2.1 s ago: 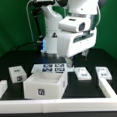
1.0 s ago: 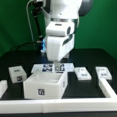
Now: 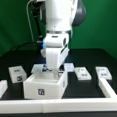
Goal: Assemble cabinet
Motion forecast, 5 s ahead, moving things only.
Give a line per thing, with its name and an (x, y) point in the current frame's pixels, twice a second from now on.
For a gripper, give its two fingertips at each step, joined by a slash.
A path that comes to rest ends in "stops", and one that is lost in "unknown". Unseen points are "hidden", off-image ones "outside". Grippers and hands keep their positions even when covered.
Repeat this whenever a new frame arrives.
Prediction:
white cabinet body: (46, 85) (46, 85) (46, 84) (46, 84) (52, 85) (59, 87) (69, 87) (83, 88) (88, 89) stops
robot gripper: (56, 78)/(61, 69) (57, 80)/(62, 72) (58, 80)/(61, 74) (59, 78)/(61, 76) (63, 78)/(63, 76) (66, 78)/(66, 76) (75, 79)/(74, 77) (87, 80)/(86, 78) (92, 81)/(90, 78) (94, 83)/(90, 75) (98, 78)/(94, 70)

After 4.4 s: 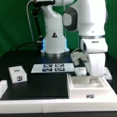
white cabinet door with handle: (104, 73) (104, 73) (104, 73) (104, 73) (104, 73) (104, 74) (104, 74) (100, 71) (94, 68) (90, 69) (89, 69)
robot gripper: (93, 84)/(89, 76) (97, 79)/(93, 71) (101, 74)/(97, 66) (103, 71)/(99, 64) (103, 75)/(99, 68) (102, 74)/(101, 71) (102, 73)/(101, 72) (99, 70)/(99, 68) (93, 67)/(93, 66) (89, 67)/(89, 66) (88, 68)/(88, 66)

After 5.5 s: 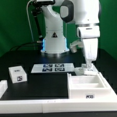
white cabinet door with handle: (90, 69) (90, 70) (91, 71) (91, 73) (91, 73) (93, 78) (95, 80) stops
robot gripper: (89, 68)/(88, 67) (89, 69)/(89, 68) (90, 70)/(89, 69) (90, 72)/(90, 71) (90, 72)/(90, 71) (92, 77)/(91, 75) (94, 80)/(93, 78) (94, 80)/(92, 76) (94, 80)/(90, 71) (89, 69)/(87, 61) (85, 63)/(84, 56)

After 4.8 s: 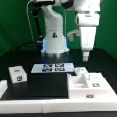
white cabinet door with handle: (83, 73) (83, 73) (83, 73) (83, 73) (83, 73) (83, 75) (83, 75) (82, 72) (80, 71) (78, 69) (76, 68)
robot gripper: (86, 61)/(84, 55) (84, 65)/(83, 58) (85, 69)/(82, 62) (85, 74)/(81, 67) (84, 75)/(81, 70) (82, 73)/(82, 72) (82, 73)/(82, 72) (82, 70)/(81, 69) (80, 69)/(79, 67) (77, 67)/(77, 66) (75, 66)/(75, 65)

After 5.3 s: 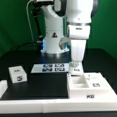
white cabinet door with handle: (76, 69) (76, 70) (76, 71) (76, 72) (77, 75) (78, 77) (78, 78) (79, 81) stops
robot gripper: (76, 67)/(76, 65) (76, 68)/(76, 66) (76, 69)/(76, 67) (75, 70)/(75, 68) (76, 73)/(75, 71) (77, 75)/(76, 73) (77, 76)/(77, 75) (79, 80)/(78, 78) (79, 81)/(78, 78) (76, 81)/(75, 72) (74, 73)/(76, 63)

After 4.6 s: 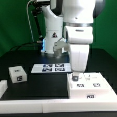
white cabinet body: (88, 89) (88, 89) (88, 89) (88, 89) (88, 89) (88, 89) (88, 89) (88, 89) (88, 89) (87, 88) (86, 86)
white cabinet door with handle: (95, 81) (95, 81) (95, 81) (95, 81) (95, 81) (95, 81) (95, 81) (95, 81) (95, 81) (94, 80) (92, 78)
white cabinet door with handle: (79, 81) (79, 81) (79, 81) (79, 81) (79, 81) (79, 81) (79, 81) (79, 81) (79, 81) (78, 81) (76, 79)
robot gripper: (75, 81)/(74, 71) (73, 71)/(76, 62) (73, 69)/(78, 61) (70, 70)/(81, 62) (67, 71)/(86, 65) (67, 70)/(92, 67) (69, 74)/(95, 71) (71, 81)/(95, 79) (77, 84)/(86, 83) (79, 83)/(84, 83) (78, 79)/(83, 78)

